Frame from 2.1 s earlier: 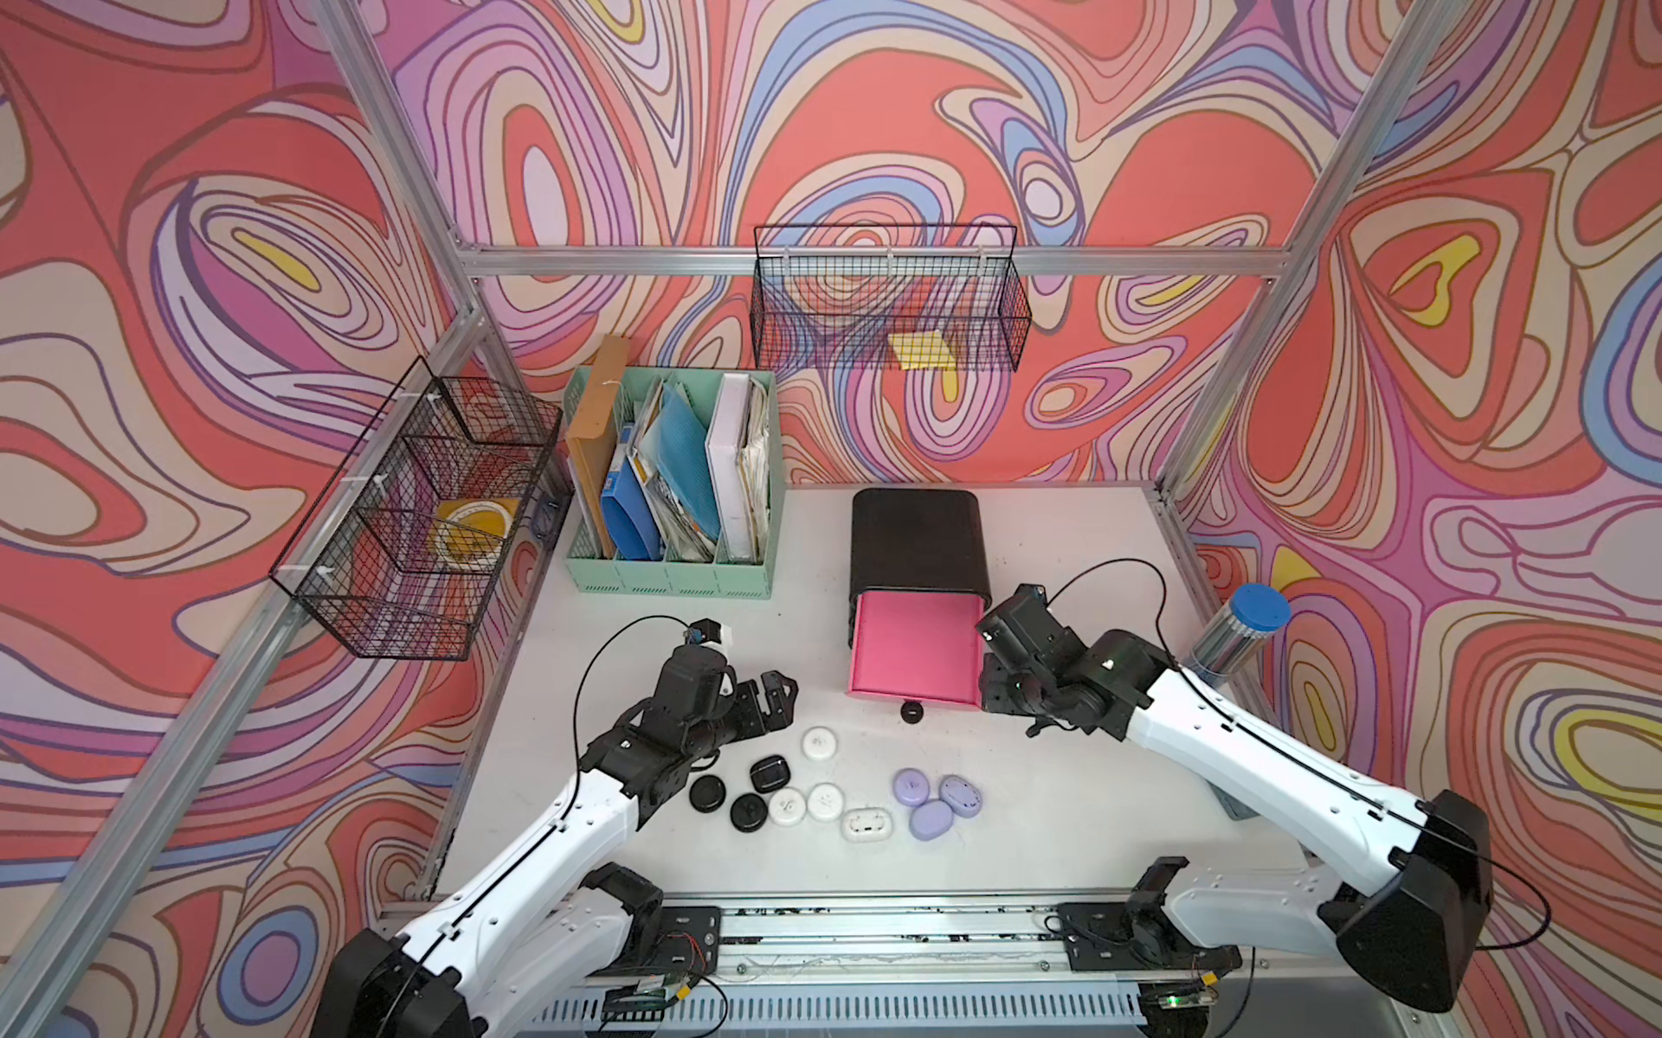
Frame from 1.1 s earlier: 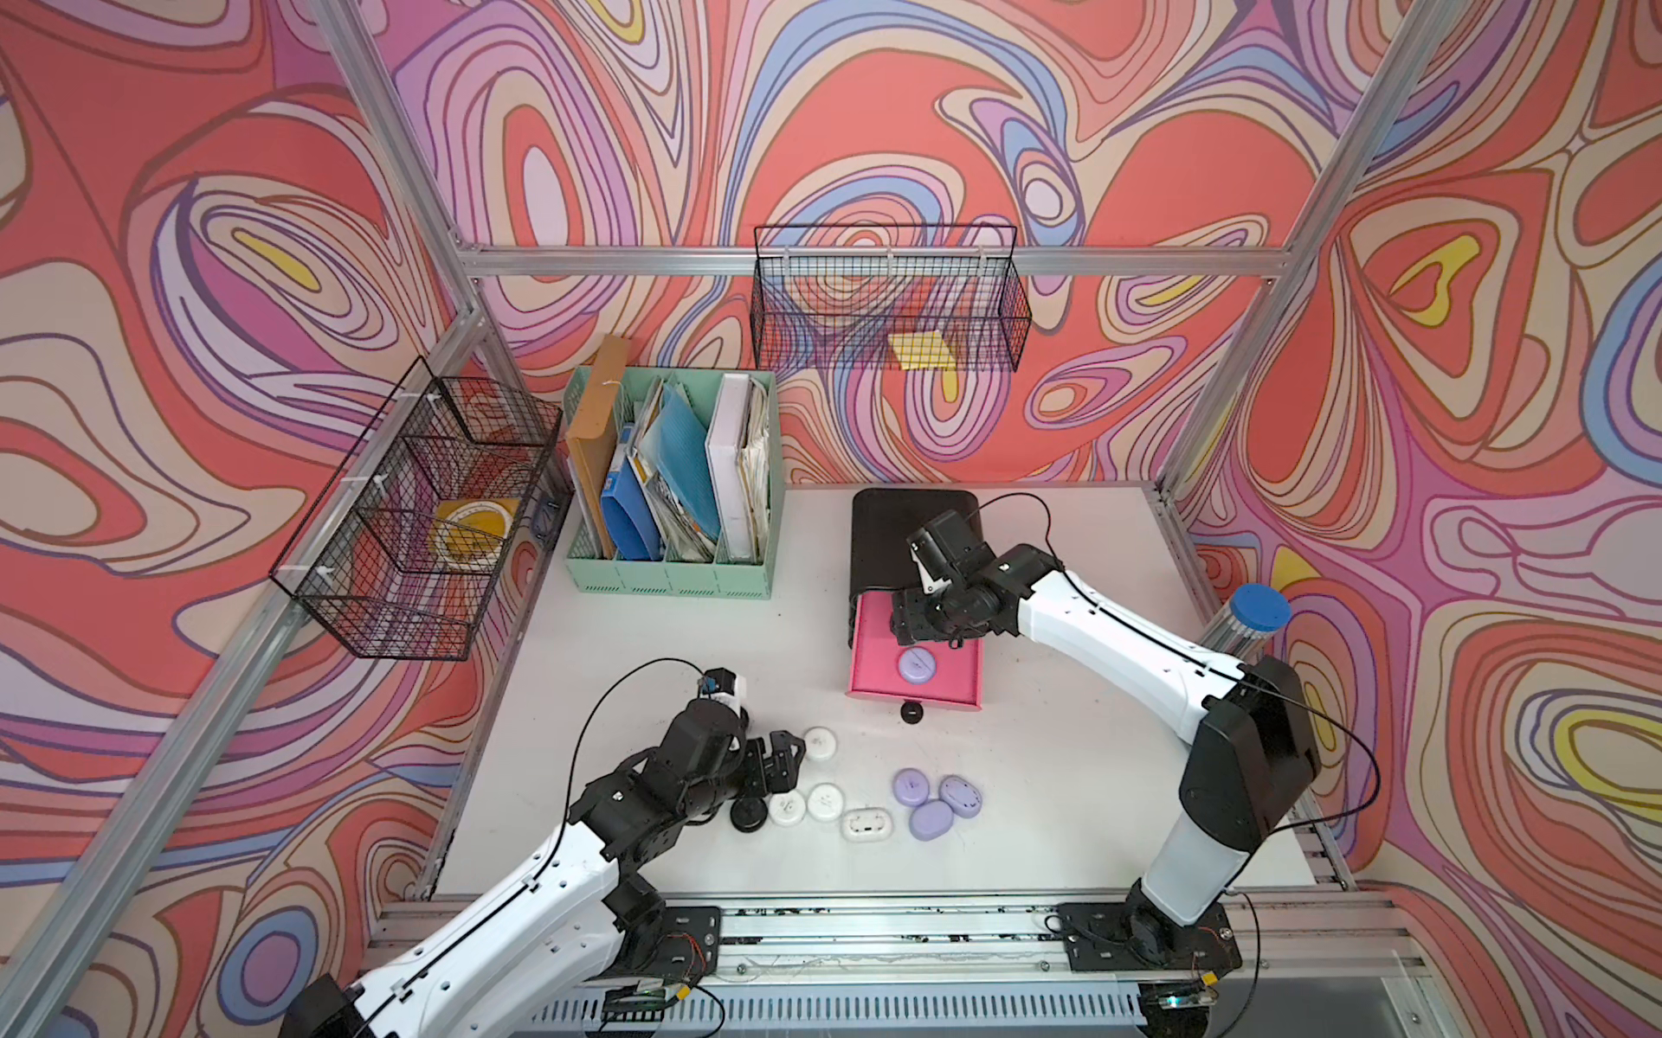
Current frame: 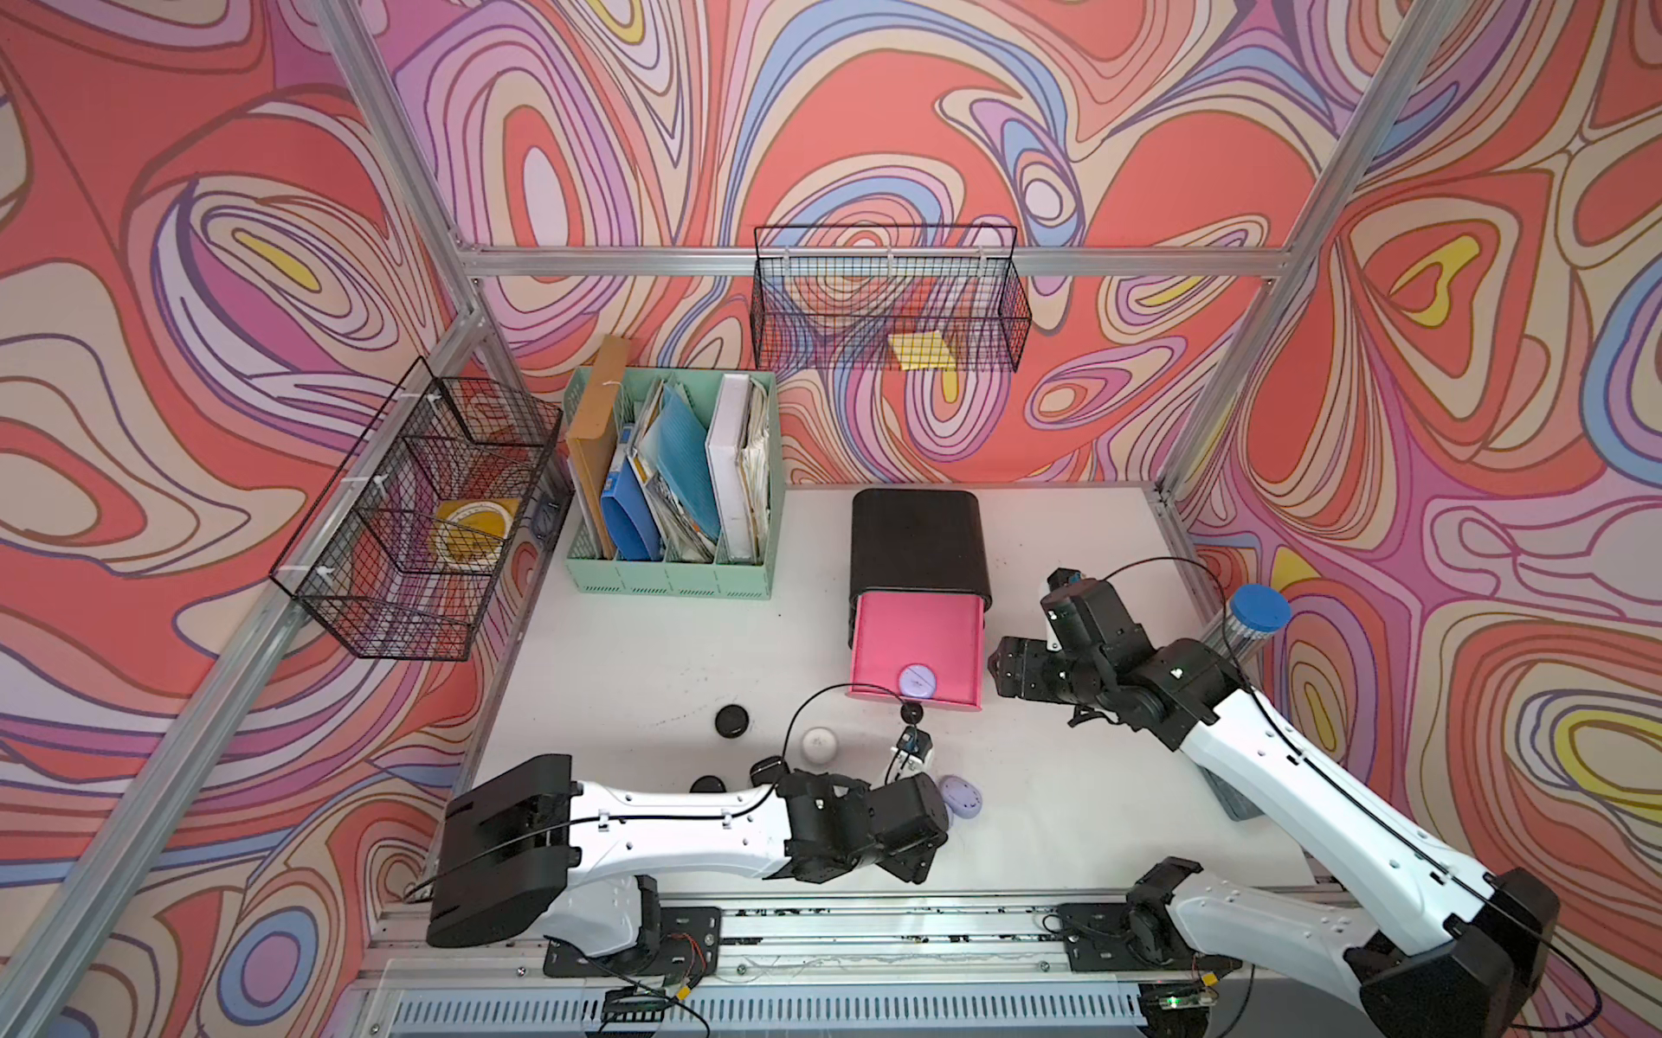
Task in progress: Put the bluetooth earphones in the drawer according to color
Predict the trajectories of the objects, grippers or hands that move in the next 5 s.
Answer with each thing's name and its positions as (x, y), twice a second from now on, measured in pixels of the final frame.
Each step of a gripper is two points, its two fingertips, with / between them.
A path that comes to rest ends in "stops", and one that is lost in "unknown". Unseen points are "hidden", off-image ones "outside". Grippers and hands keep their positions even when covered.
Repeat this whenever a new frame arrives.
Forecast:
robot's left gripper: (887, 810)/(935, 837) (906, 818)/(949, 848) (912, 813)/(954, 843) (923, 820)/(949, 840) (919, 809)/(944, 830) (908, 725)/(935, 742) (882, 641)/(909, 652) (870, 627)/(910, 644) (840, 615)/(906, 638) (768, 665)/(838, 678) (743, 690)/(813, 695)
robot's right gripper: (994, 663)/(1054, 669) (998, 673)/(1058, 680) (1000, 674)/(1060, 682) (1000, 678)/(1060, 686) (999, 695)/(1057, 704) (1001, 717)/(1056, 728) (998, 746)/(1049, 761) (981, 757)/(1029, 767) (969, 761)/(1016, 766) (956, 766)/(1003, 764) (940, 782)/(988, 775)

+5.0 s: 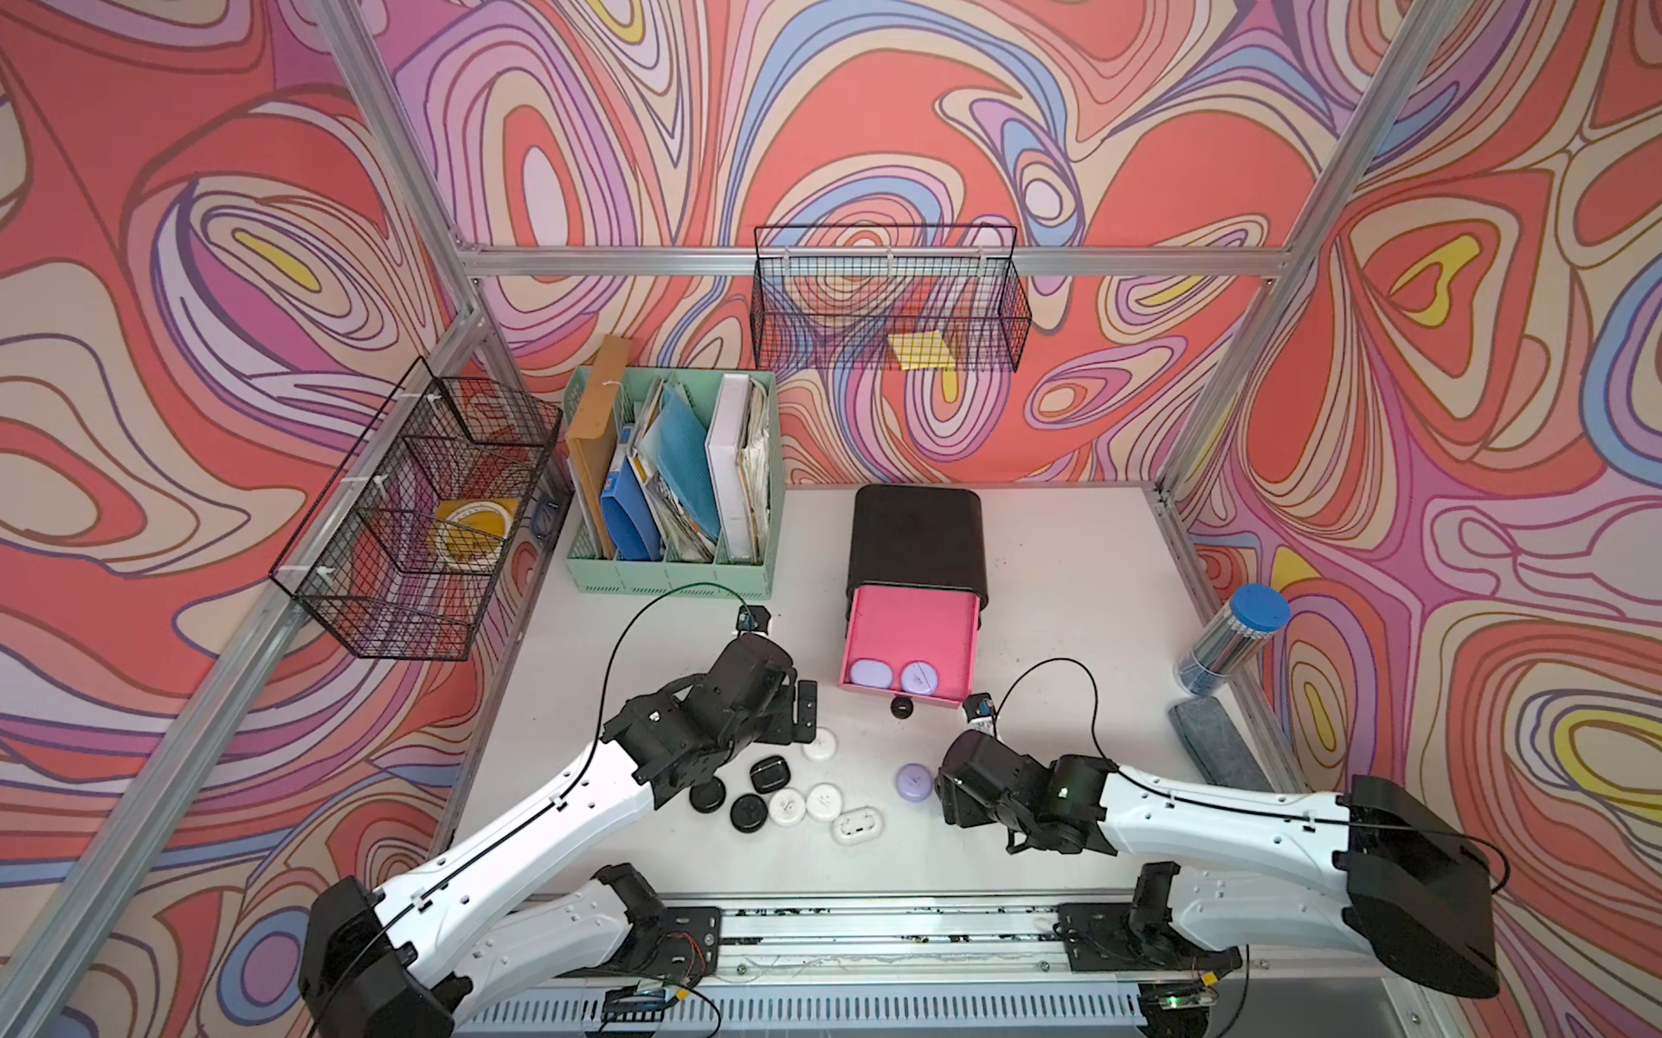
robot's left gripper: (743, 690)/(812, 695) (745, 688)/(815, 692) (753, 689)/(821, 694) (754, 702)/(820, 706) (747, 724)/(813, 726) (750, 745)/(814, 747) (804, 771)/(868, 795) (858, 776)/(917, 807) (886, 782)/(935, 813) (909, 774)/(943, 795) (897, 781)/(927, 801)
robot's right gripper: (940, 784)/(987, 776) (942, 794)/(987, 787) (965, 797)/(995, 795) (990, 762)/(1021, 765) (973, 657)/(1005, 659) (922, 633)/(950, 631) (910, 622)/(954, 619) (930, 615)/(996, 615) (952, 624)/(1021, 625) (958, 625)/(1028, 626) (965, 633)/(1035, 634)

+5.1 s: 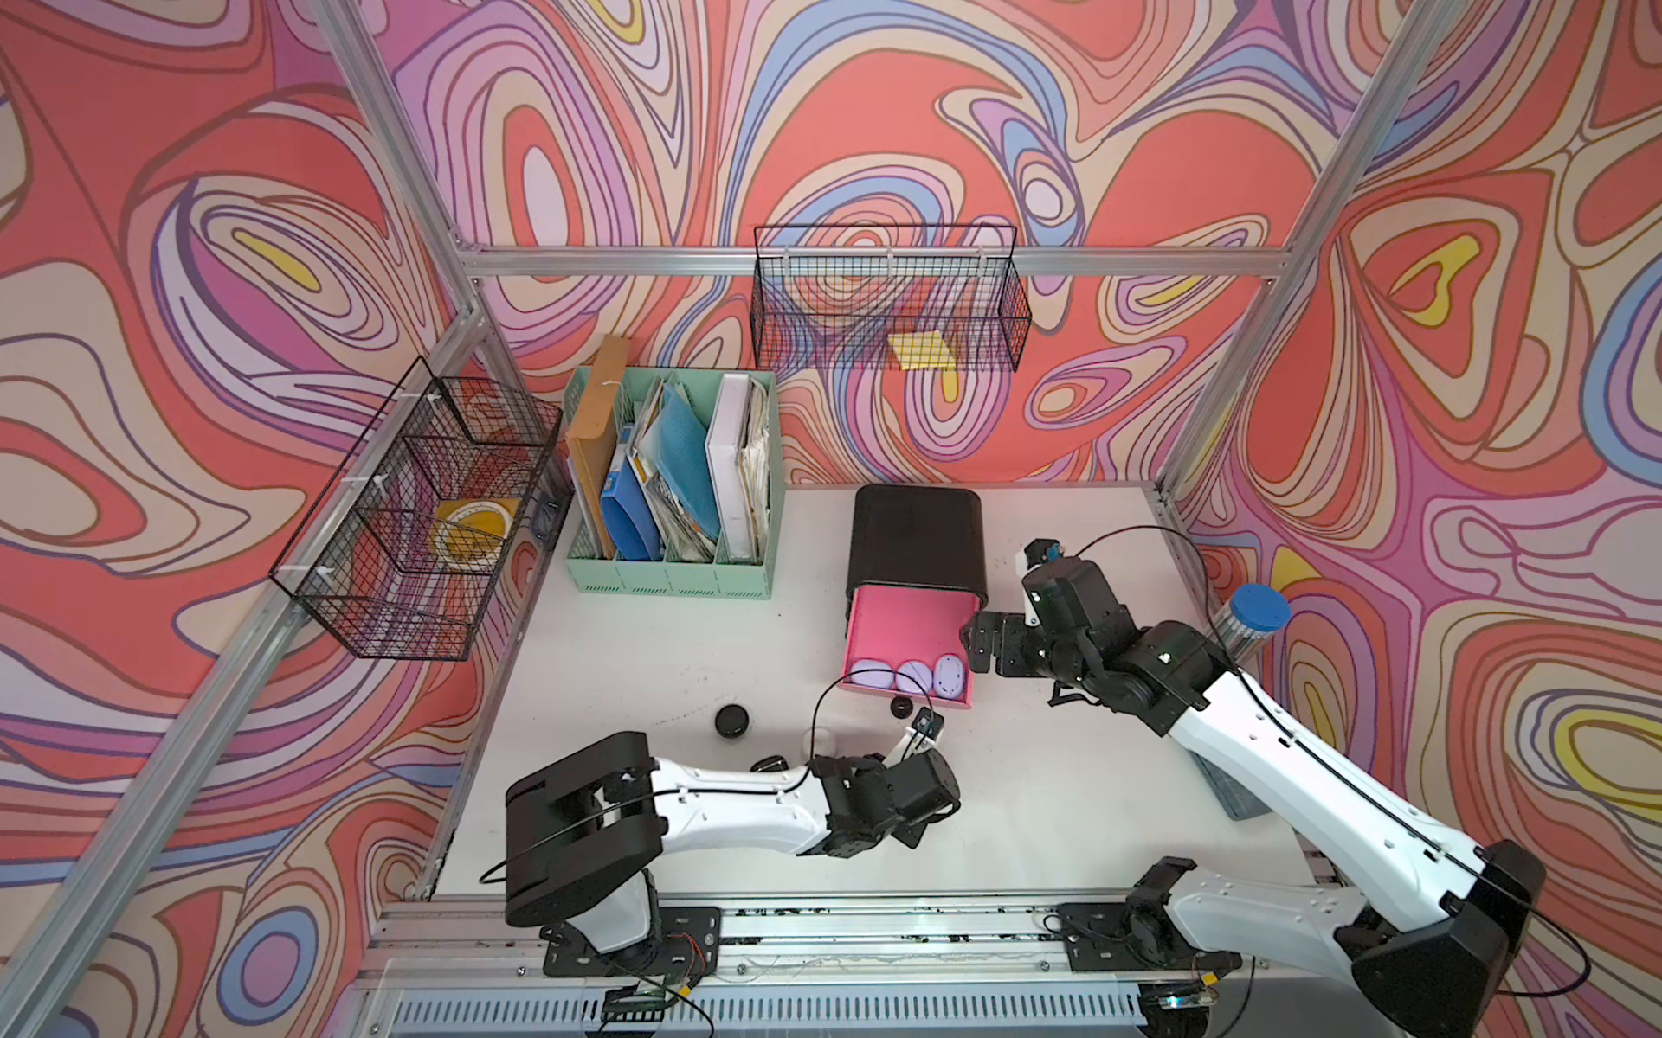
round purple earphone case: (914, 677) (914, 677) hidden (914, 677) (914, 677) (914, 677) (914, 676) (917, 664) (918, 631) (919, 594) hidden
oval purple earphone case: (870, 672) (870, 672) hidden (870, 672) (870, 672) (870, 672) (871, 671) (876, 661) (879, 626) (880, 592) hidden
pink drawer with black knob: (909, 644) (909, 644) (909, 644) (909, 644) (909, 644) (909, 644) (909, 642) (911, 631) (912, 599) (914, 563) (914, 553)
robot's left gripper: (896, 777)/(927, 797) (903, 728)/(936, 750) (905, 642)/(937, 659) (898, 611)/(943, 631) (871, 546)/(931, 562) (847, 525)/(907, 535) (852, 526)/(907, 535) stops
robot's right gripper: (966, 633)/(1036, 635) (978, 636)/(1050, 642) (978, 675)/(1045, 681) (946, 731)/(990, 730) (919, 756)/(955, 756) (871, 773)/(909, 766) (874, 722)/(907, 720) (889, 693)/(920, 693) (897, 655)/(923, 657) (902, 605)/(927, 610) (909, 596)/(937, 602)

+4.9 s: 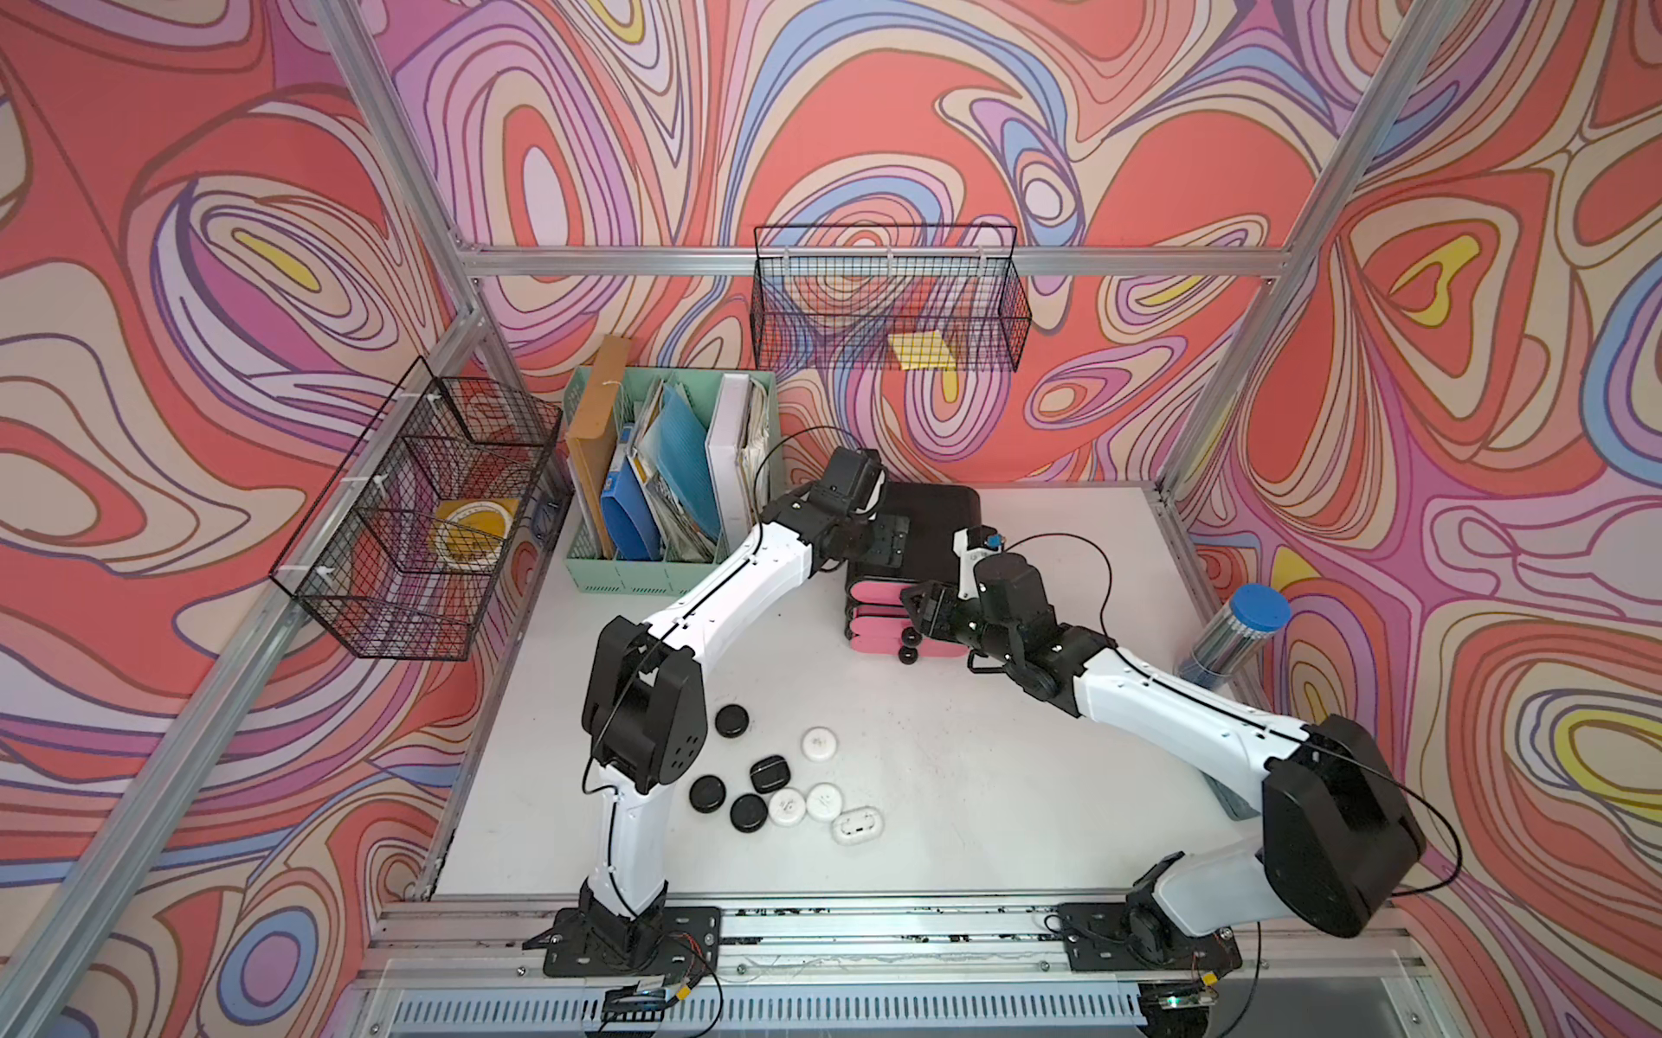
robot's left gripper: (855, 537)/(905, 543) (854, 537)/(905, 543) (850, 548)/(900, 554) (844, 573)/(894, 577) (834, 568)/(889, 573) stops
robot's right gripper: (903, 594)/(929, 599) (929, 620)/(943, 624) (943, 589)/(955, 593) (959, 585)/(973, 589) (934, 621)/(953, 629) (916, 628)/(935, 637) (914, 621)/(928, 630) (917, 622)/(924, 626) (912, 657)/(931, 665) (914, 617)/(932, 631) (914, 606)/(925, 616)

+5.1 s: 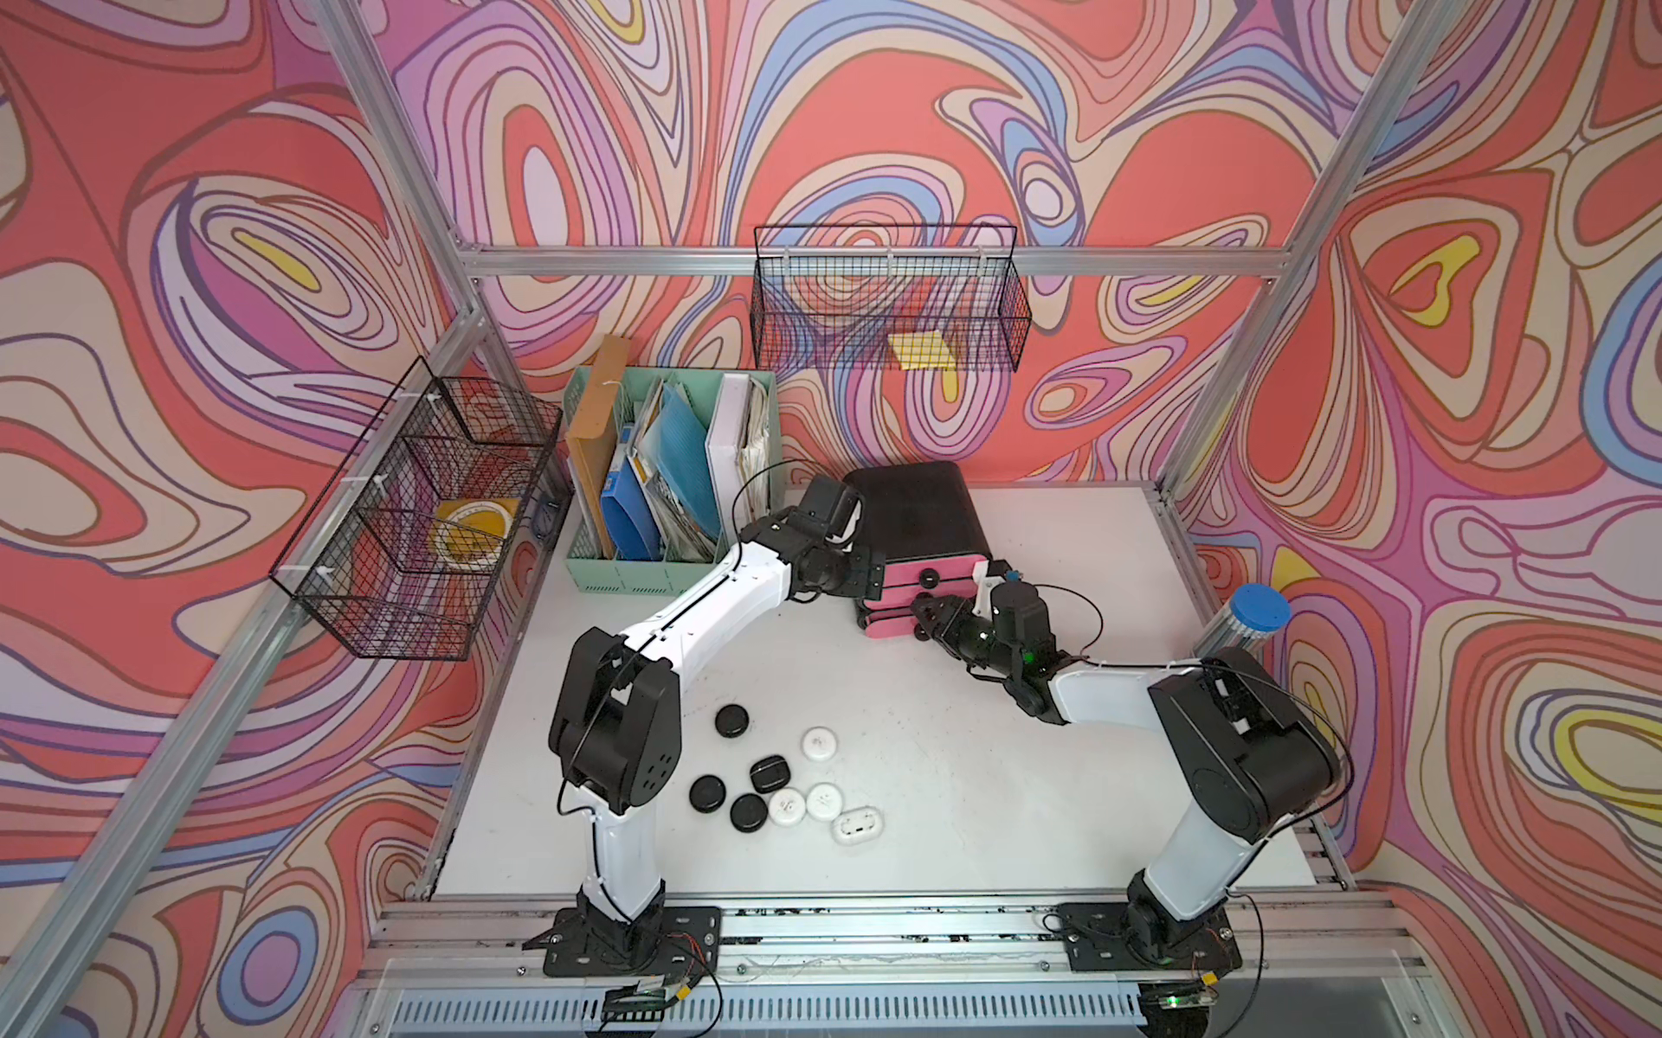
robot's left gripper: (830, 575)/(882, 580) (829, 575)/(881, 579) (829, 575)/(881, 579) (830, 575)/(882, 579) (836, 570)/(888, 573) (840, 483)/(901, 487) (846, 514)/(902, 517) (871, 562)/(922, 555) (897, 546)/(952, 544) (898, 513)/(954, 519) (898, 510)/(952, 516)
robot's right gripper: (914, 604)/(925, 615) (919, 595)/(932, 609) (921, 593)/(930, 605) (922, 591)/(927, 597) (925, 601)/(934, 612) (947, 571)/(967, 590) (958, 577)/(997, 604) (969, 605)/(1012, 627) (976, 597)/(992, 622) (971, 591)/(977, 608) (971, 585)/(974, 599)

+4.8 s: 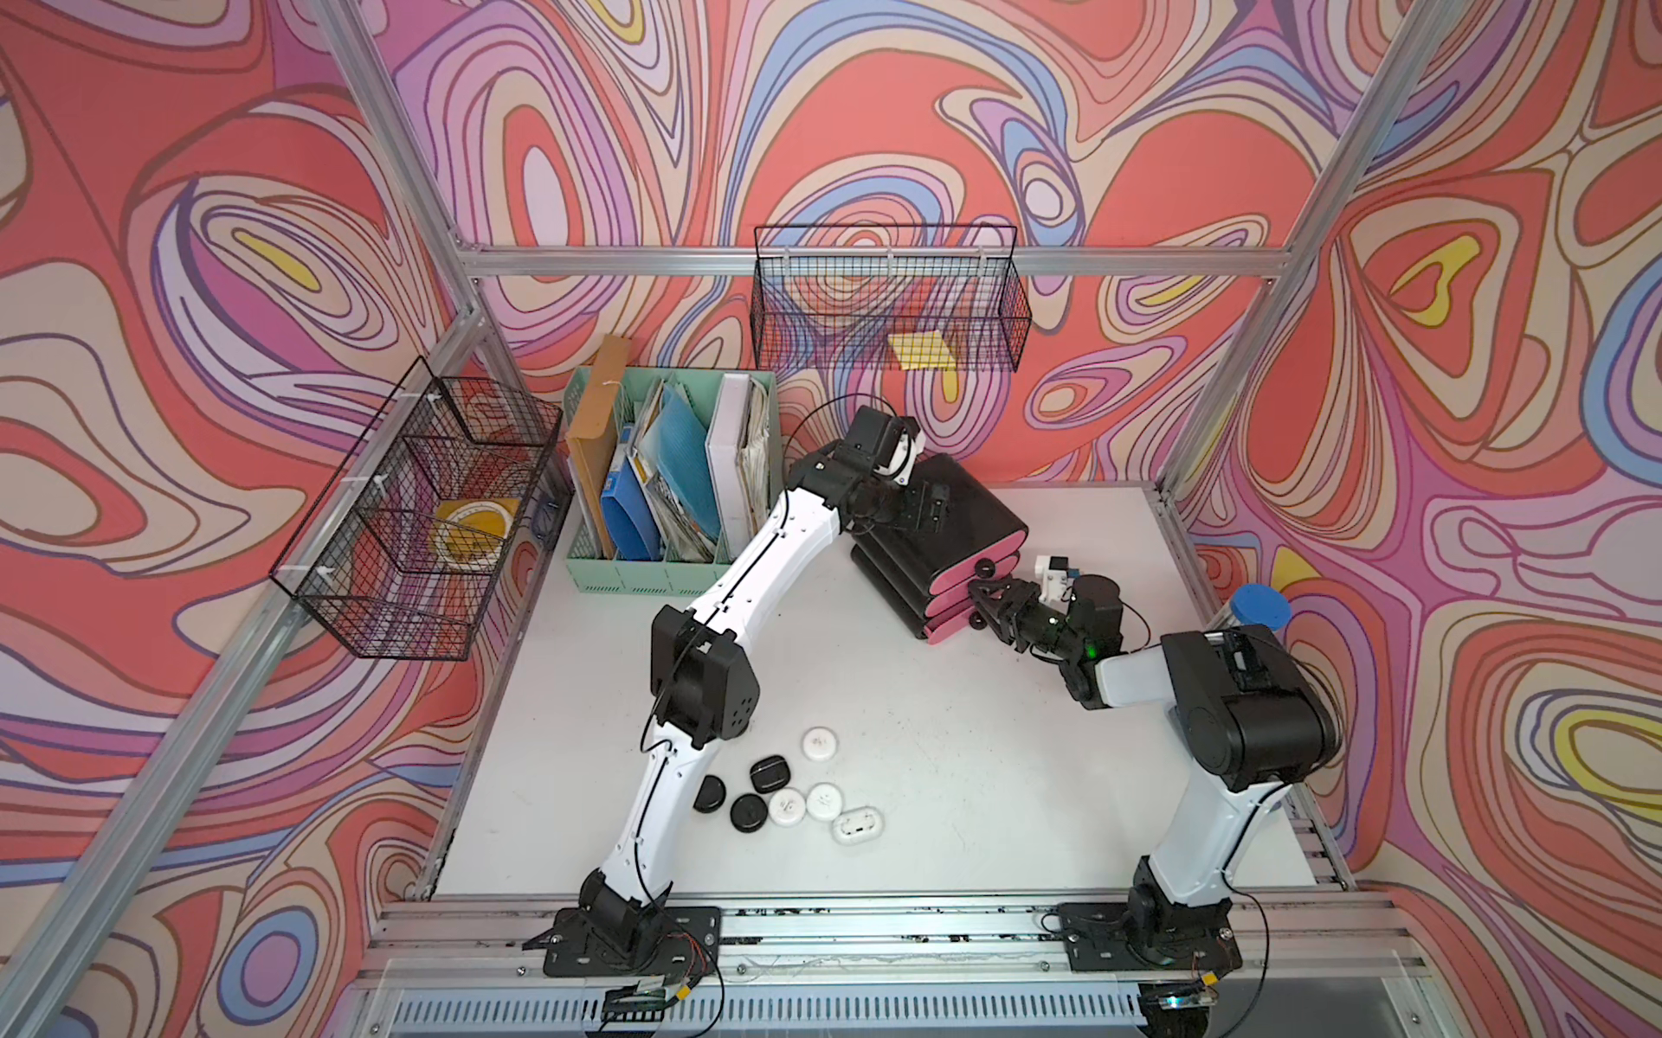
pink drawer with black knob: (945, 555) (946, 556) (953, 565) (982, 602) (999, 624) stops
robot's left gripper: (898, 510)/(952, 516) (899, 508)/(952, 515) (900, 506)/(952, 512) (890, 499)/(942, 505) (874, 529)/(930, 530) (818, 584)/(879, 584) (764, 687)/(826, 683) (748, 720)/(809, 712) stops
robot's right gripper: (971, 584)/(975, 600) (972, 584)/(975, 597) (986, 603)/(990, 615) (1017, 641)/(1027, 653) (1020, 648)/(1043, 668) (1004, 668)/(1027, 681) (939, 723)/(964, 722) (884, 782)/(910, 763) (838, 843)/(860, 802) (850, 845)/(868, 810) (865, 804)/(885, 782)

